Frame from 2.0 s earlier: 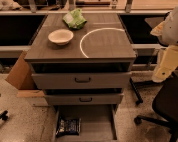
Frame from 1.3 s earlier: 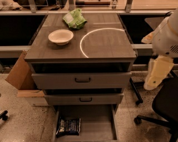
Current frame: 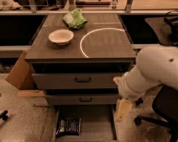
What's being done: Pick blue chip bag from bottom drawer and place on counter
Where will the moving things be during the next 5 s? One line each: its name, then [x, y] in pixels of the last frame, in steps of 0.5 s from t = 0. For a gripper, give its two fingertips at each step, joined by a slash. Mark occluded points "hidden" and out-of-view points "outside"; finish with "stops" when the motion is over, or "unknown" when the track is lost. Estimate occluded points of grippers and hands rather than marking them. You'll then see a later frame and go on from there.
robot gripper: [113, 79]/[118, 120] [107, 87]/[108, 125] [100, 94]/[98, 130] [98, 97]/[96, 131] [95, 101]/[93, 132] [93, 102]/[92, 133] [88, 106]/[91, 135] [83, 108]/[85, 135] [78, 110]/[79, 136] [77, 110]/[78, 135] [76, 110]/[76, 135]

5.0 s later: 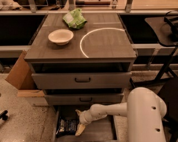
blue chip bag: [68, 127] [68, 127] [68, 127] [69, 126] [70, 123] [73, 120] [75, 123] [78, 124] [77, 124] [76, 118] [75, 111]
robot gripper: [76, 110]/[76, 135] [72, 113]/[73, 134] [69, 116]/[69, 133] [67, 118]/[67, 131] [69, 117]/[68, 125] [72, 116]/[71, 123] [73, 118]/[73, 126] [77, 119]/[77, 128] [76, 119]/[76, 128] [74, 113]/[75, 123] [73, 105]/[75, 116]

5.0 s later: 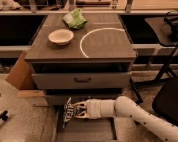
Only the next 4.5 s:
blue chip bag: [75, 111] [77, 109] [82, 101] [93, 87] [99, 78] [96, 63] [93, 38] [93, 29] [96, 27] [97, 26]
robot gripper: [73, 105]/[75, 116] [74, 102]/[76, 114] [80, 95]/[81, 107] [92, 80]/[91, 94] [99, 72]/[97, 85] [96, 56]/[93, 70] [96, 31]/[93, 46] [96, 21]/[93, 36] [98, 19]/[95, 32] [100, 18]/[96, 29]

